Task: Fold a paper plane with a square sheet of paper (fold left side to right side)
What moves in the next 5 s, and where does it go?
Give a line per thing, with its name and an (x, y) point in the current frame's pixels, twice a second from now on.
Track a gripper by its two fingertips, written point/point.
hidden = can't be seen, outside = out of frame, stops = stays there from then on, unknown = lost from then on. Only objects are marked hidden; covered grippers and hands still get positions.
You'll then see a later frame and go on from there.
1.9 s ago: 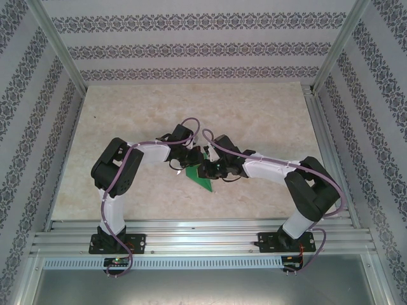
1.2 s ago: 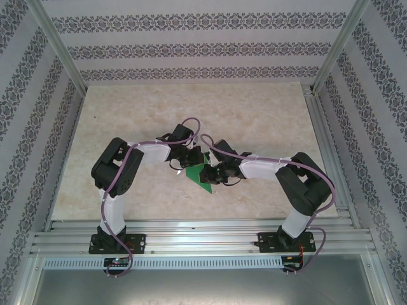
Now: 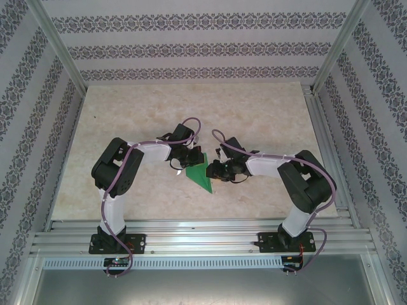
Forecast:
robot's left gripper: (203, 163)/(203, 163) (203, 163)/(203, 163) (200, 163)/(203, 162) (189, 162)/(192, 161) (188, 173)/(189, 173) (189, 171)/(190, 171) (189, 167)/(190, 166) (193, 173)/(194, 173) stops
robot's right gripper: (207, 176)/(212, 178) (205, 172)/(207, 173) stops

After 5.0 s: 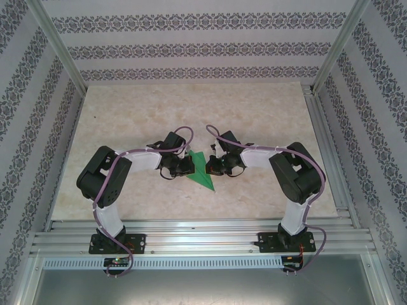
robot's left gripper: (193, 173)/(194, 173) (192, 172)/(194, 172) (197, 156)/(199, 155) (201, 163)/(202, 162) stops
robot's right gripper: (206, 173)/(206, 173) (205, 173)/(205, 173) (205, 173)/(206, 173) (205, 173)/(205, 173) (204, 172)/(206, 173) (208, 169)/(209, 169) (202, 178)/(203, 178) (205, 180)/(206, 180) (207, 181)/(208, 181) (210, 182)/(211, 182) (205, 182)/(206, 182)

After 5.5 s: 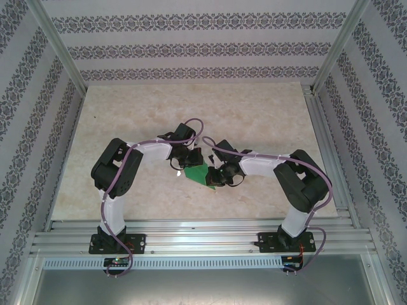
robot's left gripper: (201, 164)/(201, 164) (201, 165)/(201, 165) (201, 165)/(201, 165) (201, 165)/(201, 165) (193, 157)/(197, 156) (203, 170)/(204, 170) (207, 174)/(207, 173) (206, 174)/(206, 174) (195, 170)/(195, 170) (183, 163)/(184, 163) (189, 157)/(189, 157)

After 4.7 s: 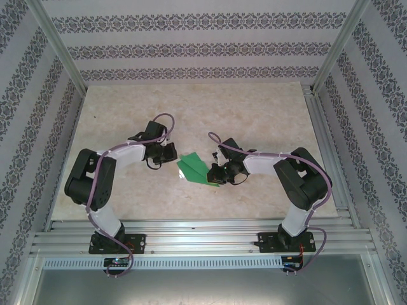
robot's left gripper: (175, 158)/(176, 158) (199, 165)/(200, 165) (196, 163)/(196, 163) (194, 164)/(194, 164) (194, 164)/(194, 164) (194, 164)/(194, 164) (194, 164)/(194, 164) stops
robot's right gripper: (208, 182)/(209, 183) (208, 183)/(209, 183) (208, 183)/(209, 183) (210, 180)/(211, 181) (200, 177)/(201, 177) (197, 174)/(198, 175) (205, 177)/(206, 177) (209, 178)/(210, 178) (202, 173)/(202, 173) (215, 172)/(216, 172) (205, 165)/(206, 165)

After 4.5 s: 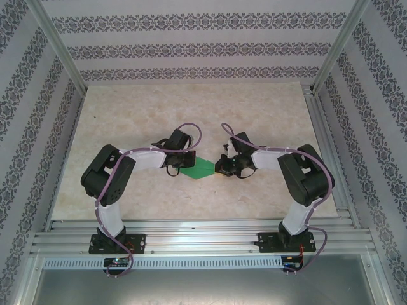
green folded paper: (198, 167) (198, 167) (198, 167) (198, 167) (197, 167) (196, 167) (195, 168) (194, 170) (194, 170) (203, 163) (216, 151)
robot's left gripper: (192, 163)/(192, 163) (191, 162)/(191, 162) (191, 162)/(191, 162) (192, 162)/(192, 162) (189, 164)/(192, 164) (178, 150)/(187, 149) (174, 174)/(182, 172) (168, 168)/(178, 165) (168, 170)/(177, 167) (168, 170)/(181, 165) (189, 157)/(196, 147)
robot's right gripper: (215, 172)/(215, 172) (205, 165)/(206, 165) (212, 169)/(212, 169) (223, 168)/(224, 168) (235, 161)/(238, 163) (224, 164)/(232, 166) (208, 162)/(215, 162) (205, 175)/(213, 174) (196, 166)/(204, 165) (203, 165)/(203, 165) (222, 150)/(222, 150)

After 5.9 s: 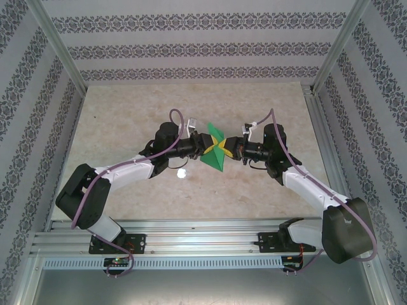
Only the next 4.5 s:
green folded paper: (214, 148) (215, 142) (216, 137) (215, 138) (216, 138) (216, 138) (216, 143) (216, 152) (215, 164) (215, 164)
robot's left gripper: (216, 144)/(217, 142) (217, 138)/(217, 138) (218, 135)/(218, 135) (217, 136)/(217, 136) (218, 135)/(218, 135) (217, 135)/(218, 134) (173, 126)/(180, 119) (149, 143)/(158, 134) (147, 148)/(157, 140) (193, 168)/(200, 165)
robot's right gripper: (218, 146)/(219, 147) (231, 145)/(234, 155) (217, 155)/(219, 163) (216, 150)/(219, 157) (214, 147)/(215, 154) (216, 151)/(216, 153) (222, 150)/(222, 150) (225, 162)/(226, 161) (209, 185)/(223, 171) (233, 166)/(245, 170)

